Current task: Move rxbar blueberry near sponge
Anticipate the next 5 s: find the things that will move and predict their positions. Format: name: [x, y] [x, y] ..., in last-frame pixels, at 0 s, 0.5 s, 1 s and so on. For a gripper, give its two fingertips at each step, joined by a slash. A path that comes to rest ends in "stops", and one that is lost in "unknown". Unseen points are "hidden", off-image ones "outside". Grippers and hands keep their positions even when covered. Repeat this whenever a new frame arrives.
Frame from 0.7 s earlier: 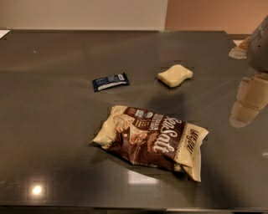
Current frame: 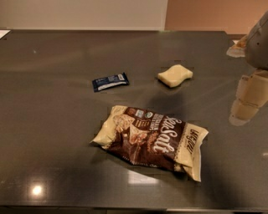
robot gripper: [237, 123]/[229, 53] [218, 109]/[208, 47] [196, 98]/[185, 43] [173, 89]/[162, 40] [154, 84]/[143, 41] [141, 83]/[129, 44] [134, 86]/[123, 50] [130, 87]/[119, 52] [126, 88]/[114, 55] [122, 89]/[110, 58] [121, 91]/[109, 61]

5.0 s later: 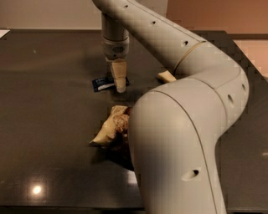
dark blue rxbar blueberry: [111, 82] [111, 82] [111, 83] [111, 83] [113, 79] [121, 69] [129, 60] [140, 58] [149, 57] [155, 58] [157, 58]
robot gripper: [121, 91]/[109, 61] [120, 92]/[110, 66] [119, 90]/[112, 72] [118, 85]/[114, 76] [120, 80]/[117, 73] [128, 71]/[125, 63] [136, 63]/[134, 55] [147, 61]/[145, 53] [156, 61]/[154, 53] [162, 62]/[160, 54] [163, 62]/[162, 53]

